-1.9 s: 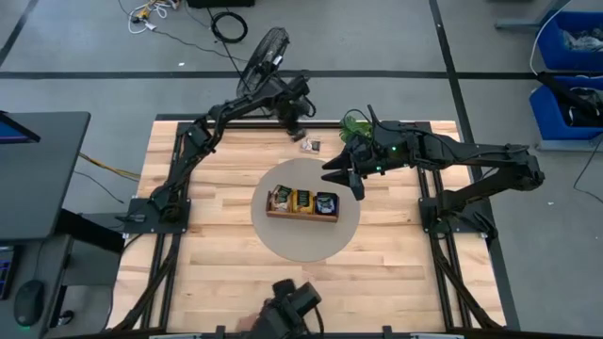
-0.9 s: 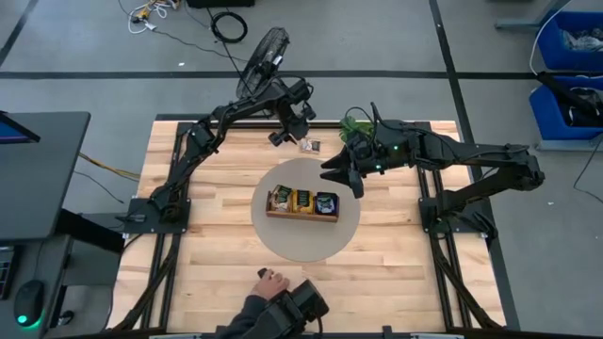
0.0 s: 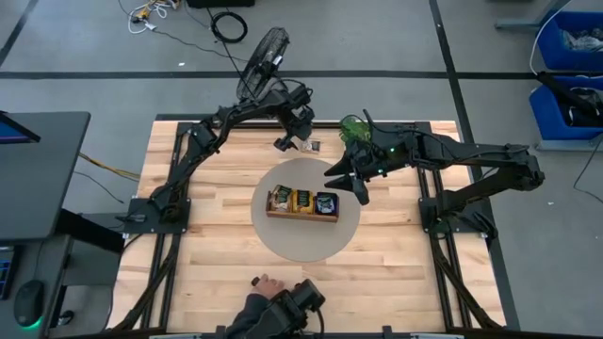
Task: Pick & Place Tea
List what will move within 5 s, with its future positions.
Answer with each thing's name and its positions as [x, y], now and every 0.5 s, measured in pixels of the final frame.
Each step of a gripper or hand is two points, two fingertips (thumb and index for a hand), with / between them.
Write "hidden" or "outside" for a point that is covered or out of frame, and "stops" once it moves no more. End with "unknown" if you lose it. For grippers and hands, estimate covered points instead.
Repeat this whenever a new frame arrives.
pale pink tea bag packet: [310, 146] [310, 146] [308, 145] [305, 136] [304, 121] [305, 103] [306, 96] [308, 98] [315, 99] stops
hand on the right: [282, 292]/[283, 282] [277, 291]/[274, 282] [282, 297]/[276, 287] [279, 304]/[271, 298] [272, 319]/[258, 314] [259, 335]/[237, 333] outside outside outside outside outside
robot's left gripper: [309, 138]/[298, 150] [307, 142]/[298, 152] [302, 145]/[298, 149] [297, 142]/[297, 142] [294, 126]/[294, 126] [293, 111]/[293, 111] [293, 105]/[293, 105] [298, 108]/[298, 108] [307, 111]/[307, 111] stops
robot's right gripper: [325, 185]/[325, 175] [324, 179]/[324, 169] [324, 178]/[324, 168] [323, 178]/[323, 168] [321, 174]/[321, 165] [319, 162]/[322, 153] [326, 121]/[332, 119] [325, 111]/[331, 110] [317, 108]/[324, 106] [317, 104]/[320, 103] [320, 102]/[320, 102]

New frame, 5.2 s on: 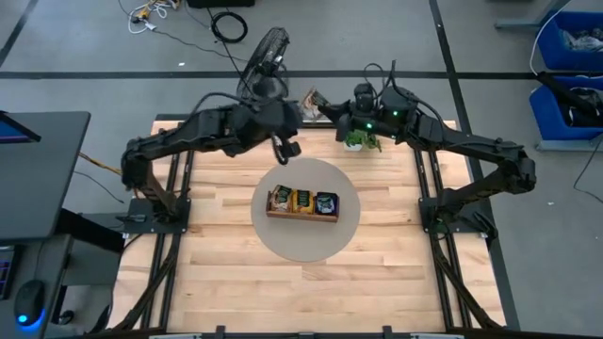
pale pink tea bag packet: [314, 104] [309, 135] [310, 140] [311, 142] [308, 141] [302, 142] [297, 156] [289, 175] [282, 195] [279, 201] [279, 202]
robot's left gripper: [297, 103]/[301, 113] [289, 102]/[295, 122] [309, 125]/[311, 145] [312, 132]/[312, 139] [310, 136]/[310, 136] [298, 139]/[298, 139] [301, 153]/[301, 153] [293, 172]/[293, 172] [283, 190]/[283, 190] [280, 193]/[280, 193] [279, 193]/[279, 194]
robot's right gripper: [319, 106]/[319, 106] [315, 138]/[315, 138] [316, 141]/[316, 141] [317, 142]/[317, 142] [316, 142]/[317, 141] [330, 139]/[334, 129] [334, 141]/[338, 131] [333, 141]/[338, 131] [333, 137]/[339, 129] stops

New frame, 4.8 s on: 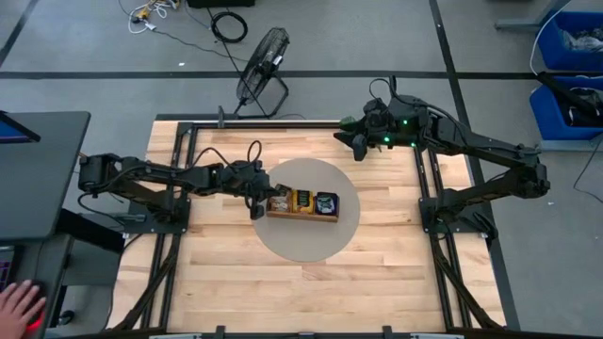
robot's left gripper: [279, 193]/[279, 193] [280, 196]/[280, 196] [281, 193]/[281, 197] [282, 188]/[283, 199] [295, 163]/[296, 174] [289, 171]/[289, 171] [258, 164]/[258, 164] [243, 174]/[243, 175] [236, 173]/[236, 173] [226, 172]/[226, 172] [235, 182]/[235, 182]
robot's right gripper: [334, 135]/[340, 128] [334, 135]/[340, 128] [334, 135]/[340, 128] [333, 135]/[340, 128] [334, 144]/[339, 136] [342, 170]/[342, 169] [359, 170]/[359, 170] stops

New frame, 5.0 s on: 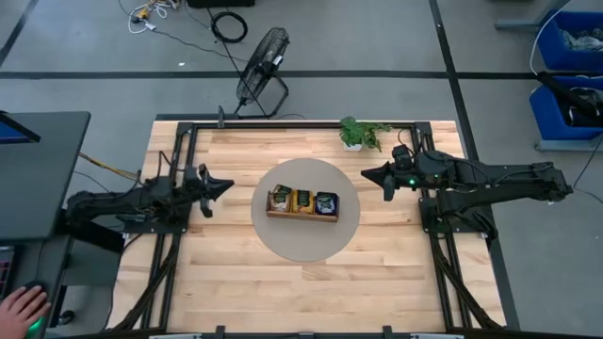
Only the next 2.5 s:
robot's right gripper: [361, 173]/[361, 173] [370, 175]/[370, 175] [398, 167]/[398, 167] [395, 180]/[395, 180] [376, 197]/[376, 197] [376, 198]/[376, 197]

